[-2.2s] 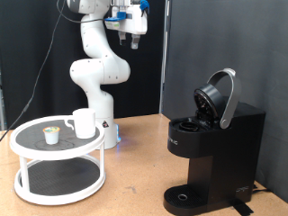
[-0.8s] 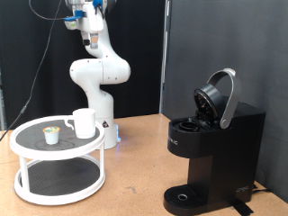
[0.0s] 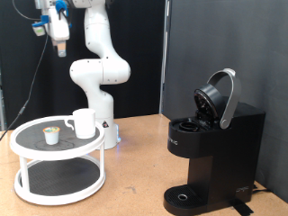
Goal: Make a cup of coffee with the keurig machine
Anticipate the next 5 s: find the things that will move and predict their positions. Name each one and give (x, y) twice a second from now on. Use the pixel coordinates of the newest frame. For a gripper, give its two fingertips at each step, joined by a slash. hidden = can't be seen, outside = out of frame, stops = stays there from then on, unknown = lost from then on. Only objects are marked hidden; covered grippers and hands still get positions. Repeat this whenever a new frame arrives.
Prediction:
gripper: (58, 52)/(62, 55) (48, 52)/(51, 56) (45, 60)/(52, 63) (41, 78)/(48, 83) (41, 92)/(48, 98) (43, 104)/(50, 110) (47, 114)/(53, 120) (49, 121)/(55, 127) (47, 126)/(54, 133) (48, 129)/(54, 137) (50, 128)/(54, 134)

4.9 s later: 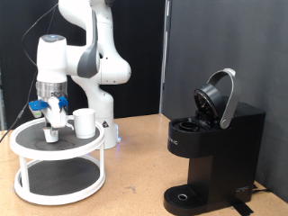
white coffee pod with orange top: (51, 134) (52, 129) (60, 119) (74, 109) (87, 99) (110, 90) (130, 84) (146, 77) (165, 73) (173, 77) (181, 81)
gripper: (50, 129)/(54, 134) (51, 127)/(53, 131) (48, 110)/(50, 114) (61, 102)/(65, 106) (85, 92)/(89, 94) (108, 87)/(112, 88) (122, 84)/(127, 85) (142, 75)/(147, 76) (165, 67)/(171, 68) (182, 66)/(189, 66) (181, 73)/(188, 73)

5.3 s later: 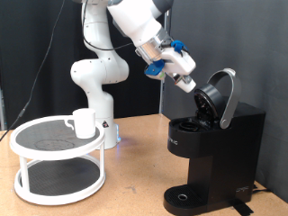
white coffee pod with orange top: (185, 84) (185, 95) (184, 107) (184, 112) (186, 116) (187, 120) (188, 121) (188, 121) (188, 121) (189, 126) (189, 126)
gripper: (180, 80)/(187, 81) (178, 91)/(185, 92) (178, 102)/(185, 104) (180, 109)/(187, 112) (180, 113)/(186, 116) (181, 115)/(187, 119) (178, 114)/(190, 121) (176, 103)/(190, 108) (175, 106)/(189, 113) (179, 111)/(193, 118) (177, 106)/(190, 111)

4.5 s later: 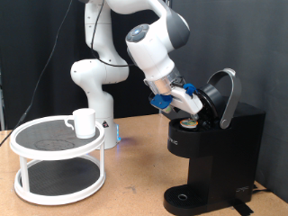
gripper: (179, 111)/(193, 118) (177, 106)/(190, 111) (174, 104)/(186, 108) (172, 87)/(182, 88) (180, 67)/(191, 65) (185, 61)/(197, 59) (201, 46)/(213, 45) (219, 38)/(231, 38) (224, 43)/(238, 44) (236, 47)/(251, 48) (237, 54)/(252, 55)

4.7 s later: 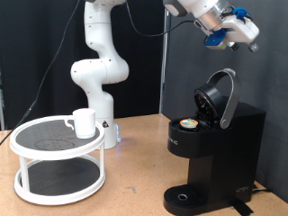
black Keurig lid with silver handle: (217, 99) (217, 99) (217, 99) (217, 99) (217, 99) (216, 98) (215, 98) (210, 99) (205, 104) (201, 110) (199, 116)
gripper: (237, 49)/(252, 50) (238, 57)/(251, 59) (243, 62)/(246, 63) (241, 67)/(241, 67) (237, 73)/(237, 73) (235, 70)/(235, 70) (229, 70)/(229, 70) (218, 70)/(218, 70) (199, 77)/(199, 77) (186, 88)/(186, 88) (175, 105)/(175, 105)

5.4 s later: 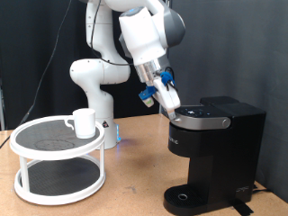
gripper: (172, 116)/(172, 116) (171, 122)/(171, 122) (172, 120)/(172, 120) (165, 109)/(165, 109) (161, 109)/(161, 109) (148, 102)/(148, 102) (140, 92)/(140, 92) (130, 92)/(130, 92) (110, 86)/(110, 86) (105, 86)/(105, 86) (83, 84)/(83, 84)

